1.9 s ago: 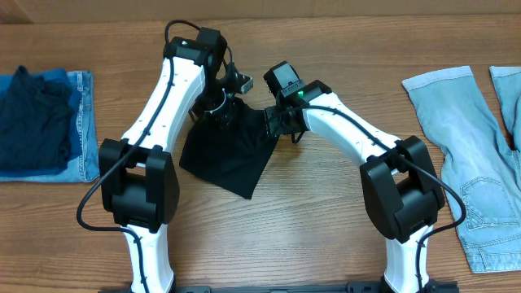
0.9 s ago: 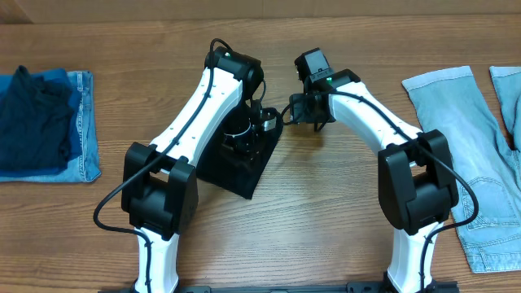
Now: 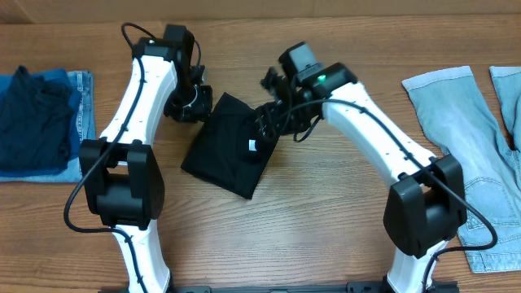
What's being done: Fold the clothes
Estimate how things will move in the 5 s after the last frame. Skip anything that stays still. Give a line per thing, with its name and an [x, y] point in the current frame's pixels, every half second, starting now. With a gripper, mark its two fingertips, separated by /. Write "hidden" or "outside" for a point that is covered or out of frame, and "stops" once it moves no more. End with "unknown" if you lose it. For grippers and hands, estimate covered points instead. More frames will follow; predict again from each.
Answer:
black folded garment with white tag: [231, 146] [231, 146] [231, 146] [232, 148] [233, 149] [233, 149] [233, 149] [246, 150] [249, 150] [249, 150] [254, 158]
robot's left gripper: [199, 121]/[208, 120] [202, 137]/[212, 136] [201, 137]/[212, 136] [200, 138]/[213, 137] [200, 139]/[211, 138] [195, 131]/[209, 130] [189, 127]/[204, 126] [189, 128]/[204, 126] [220, 118]/[233, 117] [222, 116]/[235, 117] [231, 135]/[245, 137]
robot's right gripper: [256, 133]/[277, 132] [234, 165]/[255, 160] [248, 178]/[256, 176] [259, 183]/[269, 183] [250, 153]/[267, 152] [242, 132]/[260, 132] [240, 135]/[248, 135] [266, 144]/[268, 144] [267, 143]/[270, 143] [261, 134]/[263, 134] [268, 144]/[268, 144]

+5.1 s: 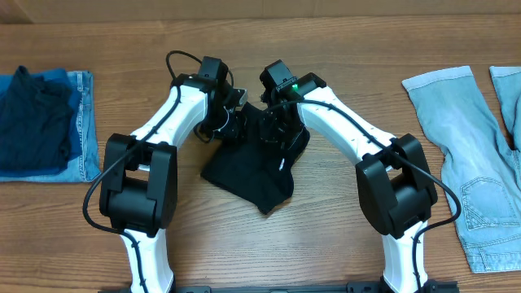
black folded garment with white tag: [255, 160] [248, 161] [243, 163] [243, 163] [243, 163] [243, 163] [241, 163] [239, 164] [237, 165] [235, 165] [224, 158]
robot's left gripper: [232, 137]/[246, 139] [217, 149]/[232, 150] [205, 150]/[220, 150] [204, 150]/[220, 150] [203, 150]/[220, 150] [202, 151]/[220, 151] [201, 150]/[218, 150] [200, 151]/[218, 151] [184, 129]/[209, 130] [205, 163]/[225, 161] [207, 194]/[228, 193]
robot's right gripper: [268, 144]/[268, 144] [272, 148]/[275, 149] [299, 143]/[306, 143] [284, 110]/[289, 110] [286, 139]/[290, 139] [292, 144]/[297, 144] [268, 197]/[274, 196] [292, 187]/[302, 186] [301, 151]/[312, 150] [325, 137]/[337, 138] [325, 139]/[338, 140]

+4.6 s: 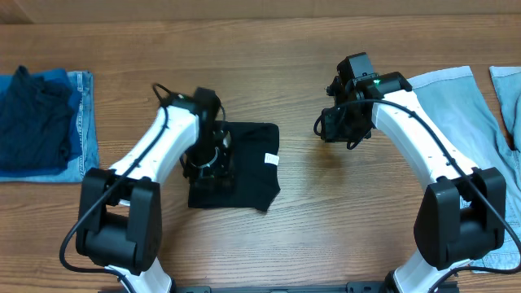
black folded garment with white tag: [235, 165] [220, 155] [208, 147] [208, 147] [207, 145] [198, 135] [189, 125] [194, 127] [204, 136] [213, 142] [216, 142]
robot's left gripper: [213, 185]/[232, 184] [206, 194]/[227, 192] [178, 125]/[192, 115] [164, 157]/[183, 141] [174, 180]/[191, 163] [177, 152]/[179, 150] [156, 125]/[158, 124] [162, 136]/[164, 136] [182, 144]/[183, 145] [168, 140]/[190, 144] [167, 146]/[188, 140]
robot's right gripper: [325, 137]/[337, 138] [325, 139]/[338, 141] [322, 137]/[335, 138] [291, 118]/[306, 113] [298, 132]/[314, 128] [300, 135]/[315, 131] stops

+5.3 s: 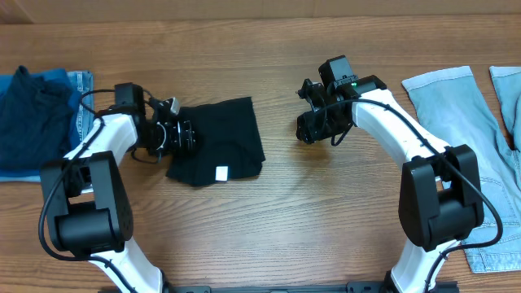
black folded garment with white tag: [217, 142] [214, 140] [153, 126] [92, 112] [52, 112] [44, 117] [37, 119] stops
robot's left gripper: [184, 148]/[204, 142] [188, 150]/[189, 149] [112, 113]/[114, 113] [52, 99]/[55, 99] [6, 104]/[9, 103] outside outside/[3, 130] [10, 84]/[31, 78] [144, 61]/[185, 68] [151, 98]/[190, 99] [135, 149]/[182, 151]
robot's right gripper: [300, 136]/[316, 133] [301, 137]/[317, 134] [302, 139]/[317, 136] [303, 142]/[319, 139] [303, 144]/[319, 141] [304, 146]/[320, 143] [305, 149]/[321, 146] [302, 143]/[321, 140] [308, 75]/[344, 72] [331, 93]/[370, 96] [359, 132]/[403, 137]

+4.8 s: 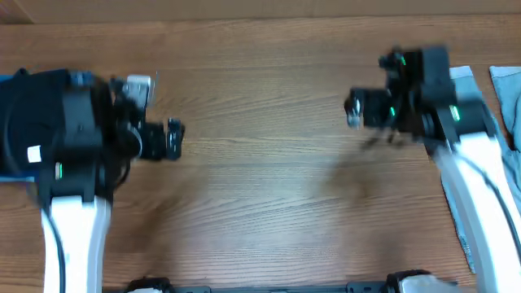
robot's left gripper: [139, 125]/[184, 128] [146, 177]/[189, 176] [152, 184]/[193, 181] [157, 190]/[196, 186] [158, 192]/[196, 187] [158, 192]/[196, 187] [158, 192]/[196, 187] [158, 192]/[196, 187] [153, 186]/[193, 185] [142, 169]/[186, 170] [143, 170]/[188, 173]
robot's right gripper: [349, 104]/[391, 110] [362, 164]/[406, 170] [357, 165]/[400, 172] [390, 192]/[438, 195] [380, 171]/[424, 172] [380, 160]/[420, 166] [375, 162]/[415, 165] stops

